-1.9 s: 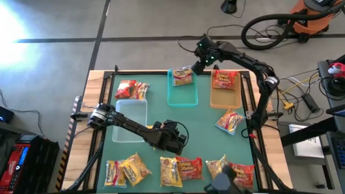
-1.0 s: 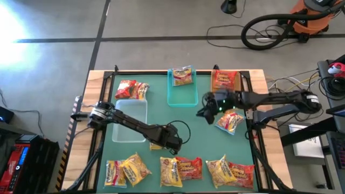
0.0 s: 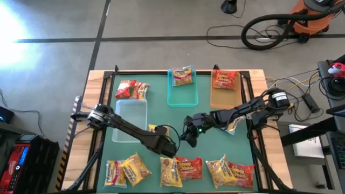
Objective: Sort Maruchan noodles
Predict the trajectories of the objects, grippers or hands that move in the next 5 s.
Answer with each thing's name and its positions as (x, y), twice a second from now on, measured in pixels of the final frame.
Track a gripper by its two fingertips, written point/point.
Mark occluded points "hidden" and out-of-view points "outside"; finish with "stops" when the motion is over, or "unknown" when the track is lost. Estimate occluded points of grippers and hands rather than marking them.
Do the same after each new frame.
yellow noodle packet: (160, 137) (168, 138) (168, 138) (168, 137) (168, 136) (168, 135) (169, 133) (169, 133) (171, 130) (172, 129) (174, 128)
robot's left gripper: (160, 140)/(163, 141) (171, 140)/(174, 141) (170, 143)/(173, 145) (158, 145)/(160, 146) (158, 146)/(162, 147) (157, 136)/(165, 139) (162, 134)/(169, 137) (163, 136)/(169, 138) (159, 135)/(166, 138) (167, 134)/(172, 135) (166, 132)/(172, 132)
robot's right gripper: (179, 139)/(180, 138) (180, 141)/(180, 139) (179, 137)/(179, 135) (176, 139)/(177, 137) (176, 140)/(177, 138) (176, 139)/(176, 137) (177, 138)/(177, 136) (178, 138)/(178, 136) (180, 134)/(181, 132) (183, 134)/(184, 132) (186, 134)/(187, 132)

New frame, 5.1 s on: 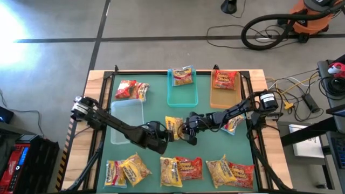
yellow noodle packet: (174, 128) (174, 128) (176, 128) (176, 129) (164, 121) (152, 114) (142, 109) (136, 109) (131, 109) (127, 109) (125, 109)
robot's left gripper: (166, 132)/(172, 132) (166, 129)/(172, 128) (170, 129)/(176, 129) (173, 131)/(175, 131) (171, 130)/(174, 130) (155, 117)/(158, 119) (127, 107)/(129, 110) (122, 110)/(123, 114) (123, 109)/(124, 113) (125, 106)/(126, 109) (123, 105)/(126, 109)
robot's right gripper: (186, 134)/(187, 132) (187, 134)/(187, 133) (186, 134)/(186, 133) (185, 134)/(185, 133) (193, 131)/(193, 130) (198, 132)/(198, 131) (197, 129)/(197, 128) (193, 124)/(193, 124) stops

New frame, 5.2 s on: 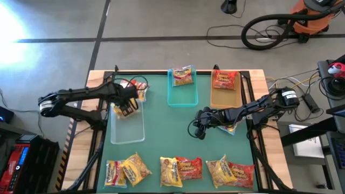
red noodle packet: (189, 168) (189, 168) (189, 168) (189, 168) (189, 168) (188, 169) (185, 164) (190, 148) (193, 149) stops
robot's left gripper: (123, 99)/(126, 104) (133, 92)/(137, 96) (155, 107)/(159, 110) (164, 132)/(169, 135) (168, 152)/(171, 157) (178, 162)/(180, 167) (178, 167)/(180, 173) (181, 164)/(183, 170) (184, 155)/(187, 160) (190, 157)/(194, 160) (194, 160)/(197, 162)
robot's right gripper: (193, 124)/(193, 124) (193, 130)/(193, 129) (193, 140)/(193, 139) (194, 150)/(194, 149) (195, 157)/(195, 156) (190, 173)/(190, 172) (187, 176)/(187, 175) (186, 157)/(186, 156) (200, 145)/(200, 143) (210, 140)/(210, 139) (205, 148)/(205, 147)

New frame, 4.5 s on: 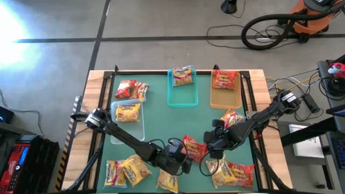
robot's left gripper: (190, 157)/(194, 160) (194, 160)/(197, 162) (191, 157)/(192, 158) (187, 155)/(188, 156) (185, 154)/(186, 155) (184, 151)/(185, 152) stops
robot's right gripper: (210, 140)/(210, 139) (205, 148)/(205, 147) (203, 149)/(203, 148) (201, 145)/(201, 144) (198, 141)/(198, 140) (197, 142)/(199, 137) (194, 145)/(197, 140) (195, 144)/(198, 138) (196, 146)/(199, 140) (192, 142)/(196, 135) (190, 145)/(194, 138)

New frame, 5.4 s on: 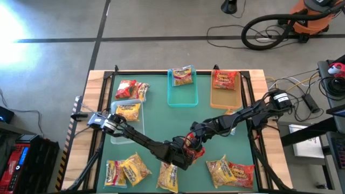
red noodle packet: (192, 147) (193, 147) (193, 146) (197, 137) (201, 126) (208, 111) (220, 91) (222, 86) (224, 84) (223, 86) (223, 88)
robot's left gripper: (183, 150)/(184, 150) (182, 150)/(183, 150) (180, 142)/(181, 143) (178, 141)/(179, 142) (175, 140)/(176, 140) (171, 137)/(172, 138) (172, 128)/(173, 128) (174, 123)/(175, 124) stops
robot's right gripper: (188, 147)/(192, 141) (191, 147)/(193, 142) (192, 145)/(194, 142) (195, 142)/(197, 139) (200, 127)/(201, 124) (208, 111)/(210, 108) (223, 91)/(225, 87) (229, 89)/(230, 85) (227, 89)/(228, 85) (225, 90)/(225, 86) (221, 90)/(222, 86)

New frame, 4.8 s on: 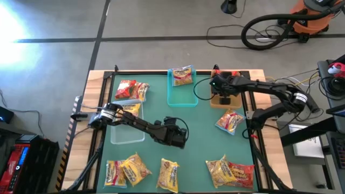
pink and yellow noodle packet: (230, 121) (230, 121) (230, 121) (230, 121) (230, 121) (230, 121) (230, 121) (229, 121) (229, 122) (211, 126) (205, 130)
robot's left gripper: (173, 123)/(175, 124) (173, 123)/(175, 123) (173, 122)/(174, 122) (173, 122)/(174, 122) (173, 122)/(174, 122) (177, 131)/(178, 131) (189, 141)/(190, 142) (188, 143)/(189, 144) (188, 144)/(189, 145) (184, 142)/(185, 143) (189, 139)/(189, 140)
robot's right gripper: (222, 89)/(222, 85) (222, 89)/(222, 86) (221, 89)/(222, 85) (221, 82)/(223, 76) (221, 84)/(224, 78) (221, 106)/(225, 102) (226, 120)/(231, 117) (227, 121)/(232, 118) (226, 123)/(230, 119) (207, 131)/(208, 125) (208, 131)/(212, 128)

